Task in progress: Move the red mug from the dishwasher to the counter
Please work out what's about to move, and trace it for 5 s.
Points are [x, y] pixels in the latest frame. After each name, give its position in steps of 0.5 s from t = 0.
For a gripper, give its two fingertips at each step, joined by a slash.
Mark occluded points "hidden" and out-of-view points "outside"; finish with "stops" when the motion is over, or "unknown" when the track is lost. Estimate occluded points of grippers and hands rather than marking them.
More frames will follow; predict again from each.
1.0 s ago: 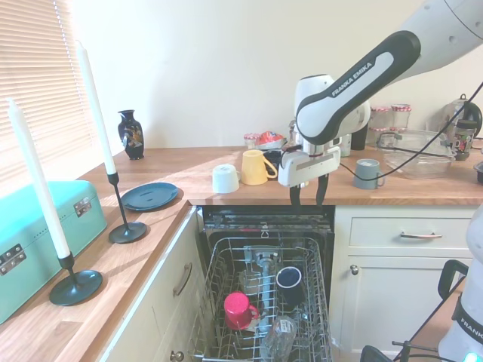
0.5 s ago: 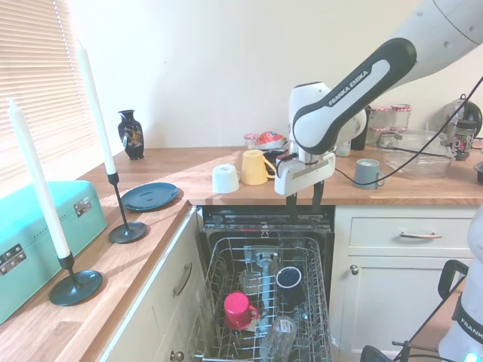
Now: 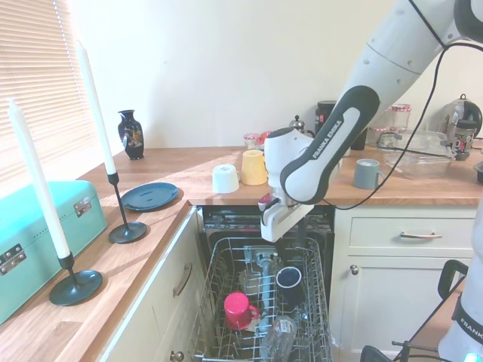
red mug: [239, 311] [239, 311] [239, 311] [240, 310] [242, 308] [244, 310] [242, 311] [238, 310] [238, 311] [238, 310] [235, 283]
white two-finger robot gripper: [284, 259]/[300, 245] [265, 287]/[276, 271] [256, 305]/[265, 287] [247, 317]/[257, 296] [244, 317]/[255, 296] [253, 323]/[262, 302] [248, 325]/[258, 304] [251, 321]/[257, 309] [251, 321]/[255, 315] [252, 321]/[255, 316] [250, 295]/[253, 290]

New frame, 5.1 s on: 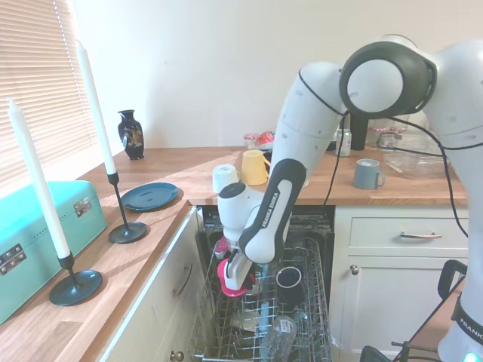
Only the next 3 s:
red mug: [234, 278] [241, 213] [263, 178] [269, 176] [270, 180] stops
white two-finger robot gripper: [249, 289]/[252, 284] [254, 228]/[258, 225] [273, 194]/[278, 192] [277, 192]/[283, 189] [278, 195]/[282, 193] stops

